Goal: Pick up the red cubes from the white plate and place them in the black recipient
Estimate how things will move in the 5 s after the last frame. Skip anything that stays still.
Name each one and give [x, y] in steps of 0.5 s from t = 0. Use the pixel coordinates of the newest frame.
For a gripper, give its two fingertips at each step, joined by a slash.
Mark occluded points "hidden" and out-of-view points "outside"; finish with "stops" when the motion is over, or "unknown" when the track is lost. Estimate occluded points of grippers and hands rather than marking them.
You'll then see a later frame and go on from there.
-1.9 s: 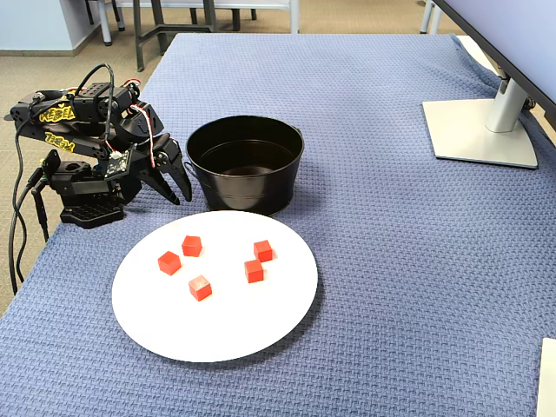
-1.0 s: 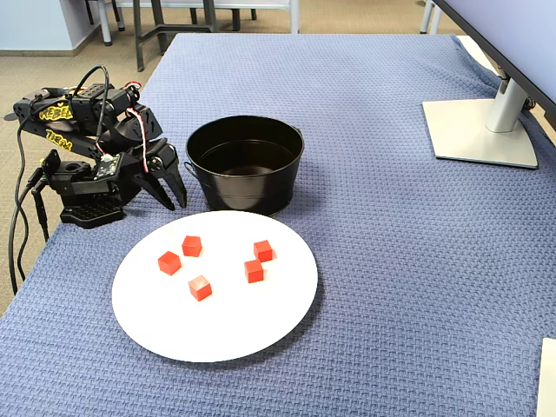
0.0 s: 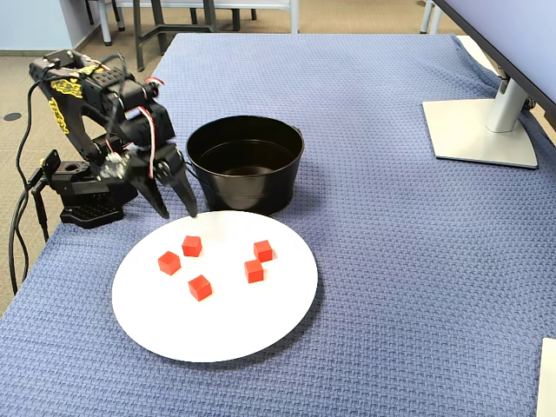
red cube: [192, 246] [192, 246] [191, 246] [189, 227] [223, 156] [245, 159] [254, 171] stops
red cube: [169, 262] [169, 262] [169, 262] [169, 262] [169, 262] [169, 262] [171, 262] [170, 262] [170, 262] [167, 260] [170, 237]
gripper: [173, 223]/[187, 223] [181, 242]/[200, 242] [187, 253]/[200, 253] [184, 241]/[187, 241] [222, 159]/[225, 158] [230, 143]/[260, 132] [169, 232]/[187, 235] [152, 260]/[167, 271] [166, 262]/[181, 270] [166, 262]/[173, 265] [166, 249]/[168, 250]

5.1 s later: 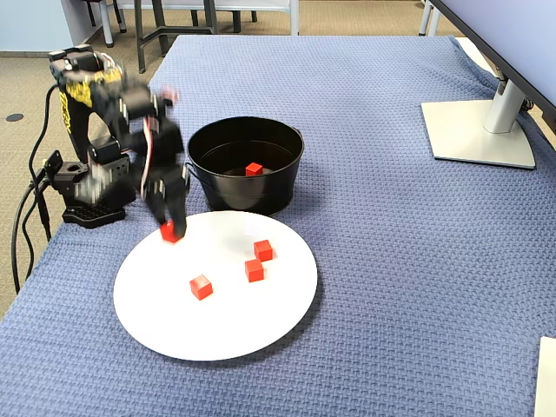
red cube: [254, 171] [254, 171] [252, 170] [252, 169] [252, 169] [252, 169] [252, 169] [251, 168] [246, 166] [242, 165] hidden
red cube: [170, 231] [241, 142] [265, 164] stops
red cube: [201, 287] [201, 287] [201, 287] [201, 287] [201, 287] [200, 288] [196, 281] [223, 194] [259, 172] stops
gripper: [171, 232]/[174, 233] [239, 142]/[245, 140] [204, 207]/[220, 206] [182, 275]/[193, 284] [190, 287]/[200, 298] [199, 289]/[211, 298] [198, 281]/[200, 282] [240, 158]/[242, 157] [239, 163]/[265, 155] [231, 244]/[265, 247] [247, 250]/[280, 247]

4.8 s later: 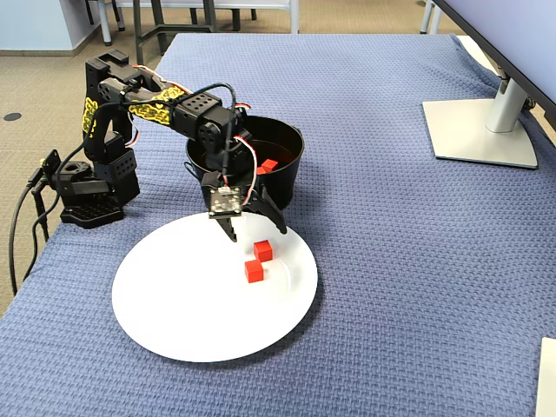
red cube: [262, 251] [262, 251] [262, 251] [250, 223] [247, 183] hidden hidden hidden hidden hidden hidden
red cube: [254, 271] [254, 271] [254, 271] [254, 271] [254, 271] [254, 271] [254, 271] [254, 271] [254, 271] [250, 271] [244, 258]
gripper: [241, 245]/[276, 242] [255, 255]/[282, 252] [258, 256]/[280, 253] [256, 247]/[259, 247] [245, 137]/[247, 136] [232, 191]/[265, 182] [240, 260]/[264, 257] [244, 271]/[266, 267] [243, 281]/[263, 275] [246, 282]/[254, 280] [247, 276]/[250, 276]

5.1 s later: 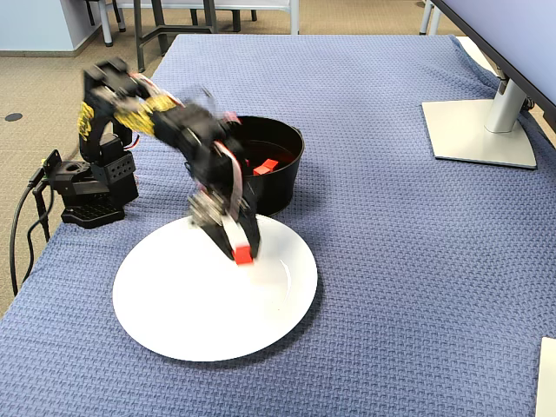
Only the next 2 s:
red cube: [242, 255] [242, 141] [240, 171] stops
gripper: [241, 262]/[244, 262] [242, 149]/[245, 147] [228, 166]/[245, 155] [191, 210]/[192, 210] [196, 208]/[196, 208]

